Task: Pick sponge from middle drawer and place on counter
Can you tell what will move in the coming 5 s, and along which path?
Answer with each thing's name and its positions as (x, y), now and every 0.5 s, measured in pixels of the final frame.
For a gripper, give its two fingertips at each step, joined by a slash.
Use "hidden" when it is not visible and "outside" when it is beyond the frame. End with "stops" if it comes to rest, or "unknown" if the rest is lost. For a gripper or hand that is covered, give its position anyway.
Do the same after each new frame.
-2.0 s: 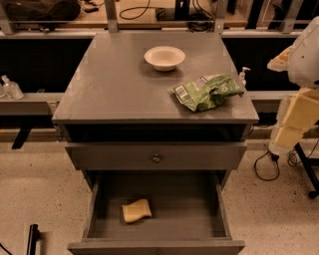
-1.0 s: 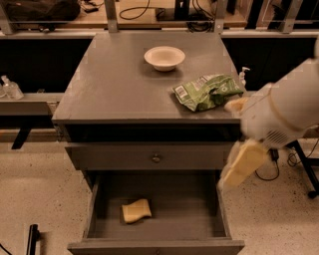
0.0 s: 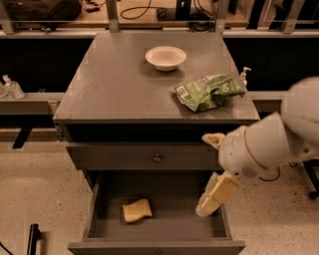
white gripper with yellow fingers: (203, 137)/(200, 213) (197, 162)/(187, 230) (195, 161)/(181, 227) (185, 164)/(172, 226) (176, 173)/(162, 229) (167, 179)/(154, 230) (160, 178)/(148, 227) (156, 176)/(145, 221) (154, 178)/(144, 222) (151, 183)/(143, 221) (146, 191)/(142, 213)

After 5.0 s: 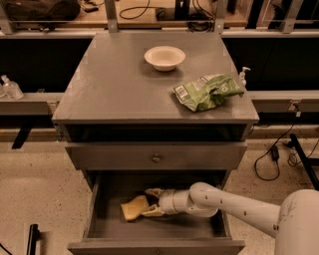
yellow sponge: (135, 208) (135, 206) (138, 201) (141, 195) (145, 193) (149, 186) (158, 171) (169, 133) (169, 102) (150, 80) (130, 69)
white gripper with yellow fingers: (146, 191)/(142, 213) (146, 194)/(143, 209) (149, 192)/(146, 204) (154, 187)/(151, 199) (159, 184)/(155, 197) (163, 174)/(161, 189) (172, 157)/(170, 173) (184, 119)/(182, 134) (184, 88)/(182, 103) (165, 68)/(163, 81) (145, 58)/(142, 70)

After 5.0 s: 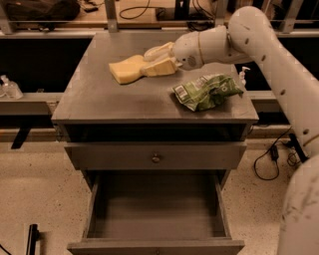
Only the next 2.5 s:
yellow sponge: (130, 69) (112, 71) (111, 81) (116, 91) stops
white gripper with yellow fingers: (145, 58)/(142, 70) (126, 61)/(123, 71) (124, 60)/(119, 76) (129, 53)/(120, 82) (138, 48)/(127, 88) (143, 48)/(132, 90)

